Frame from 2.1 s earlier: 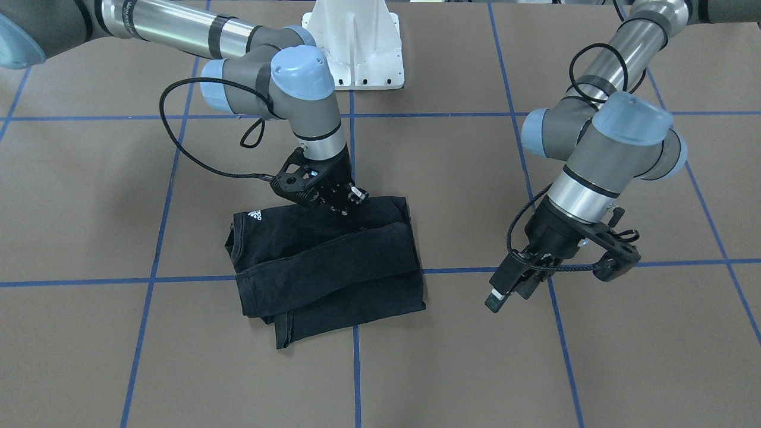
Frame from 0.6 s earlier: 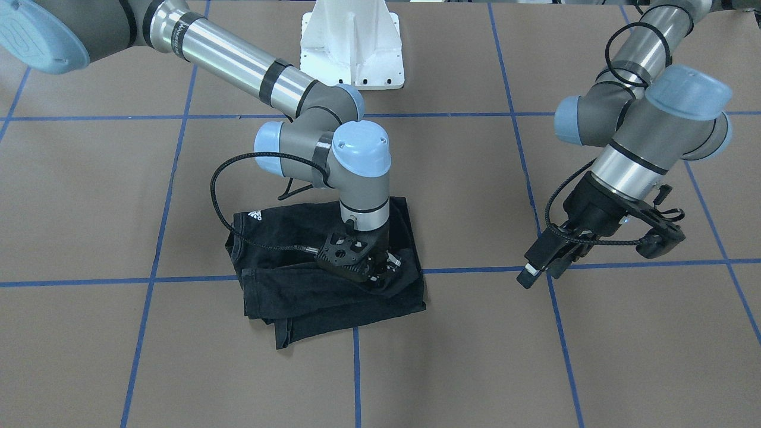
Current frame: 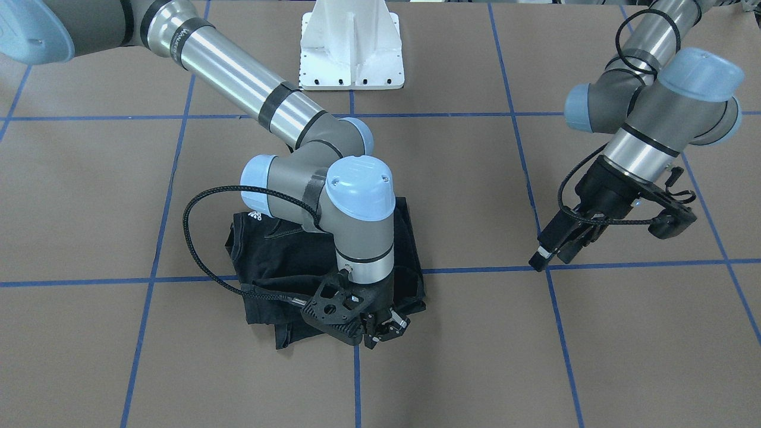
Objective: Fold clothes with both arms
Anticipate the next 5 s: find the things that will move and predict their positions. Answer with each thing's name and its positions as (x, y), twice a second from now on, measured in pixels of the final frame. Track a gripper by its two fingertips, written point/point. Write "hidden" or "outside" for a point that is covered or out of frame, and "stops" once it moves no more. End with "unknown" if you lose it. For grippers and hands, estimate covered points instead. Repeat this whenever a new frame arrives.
robot's left gripper: (561, 262)/(535, 268) (564, 257)/(539, 263) (574, 257)/(549, 263) (592, 256)/(565, 261) (596, 251)/(569, 256) (597, 247)/(571, 251) (597, 246)/(571, 251) (594, 242)/(568, 246) (594, 233)/(567, 236) (594, 220)/(566, 223) (596, 222)/(564, 224)
robot's right gripper: (371, 344)/(371, 344) (391, 318)/(391, 318) (384, 258)/(384, 258) (385, 277)/(385, 277) (400, 326)/(400, 326) (388, 352)/(388, 352) (321, 303)/(321, 303) (300, 291)/(300, 291) (291, 334)/(291, 334) (288, 373)/(288, 373) (201, 372)/(201, 372)

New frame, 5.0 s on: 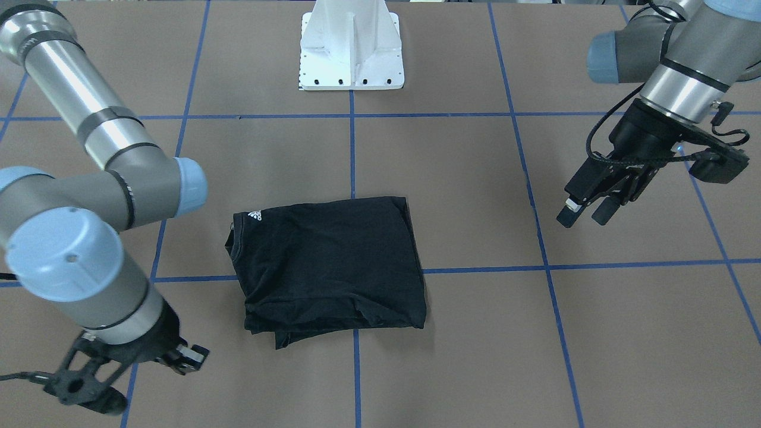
robot's left gripper: (597, 223)/(565, 224) (638, 232)/(592, 224) (697, 236)/(643, 222) (738, 231)/(680, 213) outside/(716, 187) outside/(730, 166) outside outside outside outside outside
robot's right gripper: (187, 368)/(187, 368) (47, 304)/(47, 304) outside outside outside outside outside outside outside outside outside

